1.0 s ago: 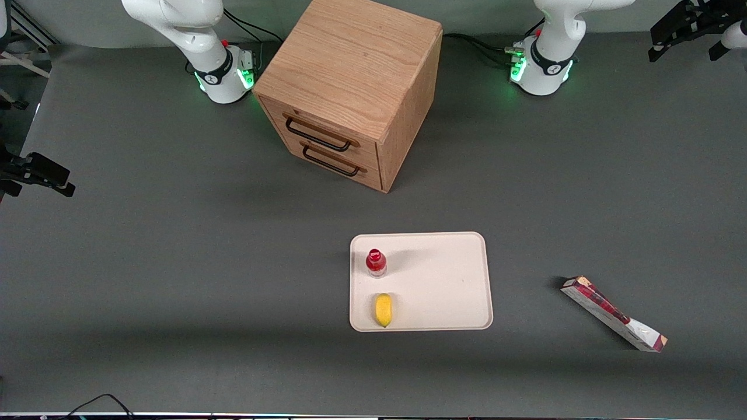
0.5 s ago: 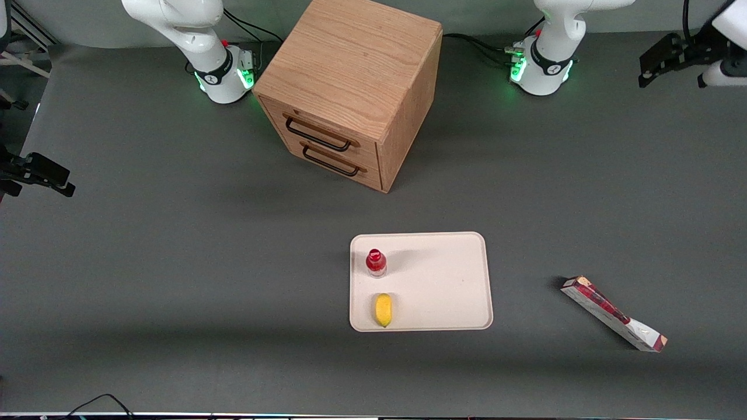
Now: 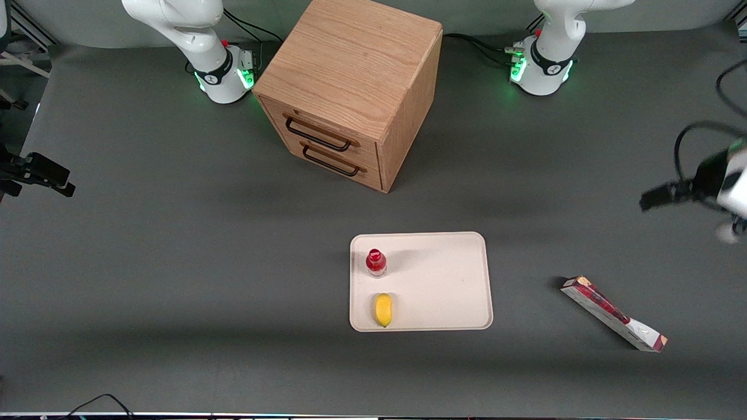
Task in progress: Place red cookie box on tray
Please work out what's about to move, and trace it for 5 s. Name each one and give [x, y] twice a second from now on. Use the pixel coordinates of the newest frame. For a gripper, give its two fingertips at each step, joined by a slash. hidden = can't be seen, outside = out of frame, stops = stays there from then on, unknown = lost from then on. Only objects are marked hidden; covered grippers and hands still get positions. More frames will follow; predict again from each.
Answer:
red cookie box: [614, 314] [614, 314] [617, 313] [621, 313] [642, 303] [604, 265] [522, 256] [480, 274] [479, 280] stops
right gripper: [720, 233]/[739, 237] [665, 321]/[684, 315] [652, 326]/[668, 320] [639, 330]/[652, 326] [659, 323]/[671, 319] [617, 286]/[630, 284] [524, 280]/[537, 279] [475, 297]/[489, 297] [521, 294]/[541, 294] [657, 223]/[679, 225] [702, 130]/[723, 132]

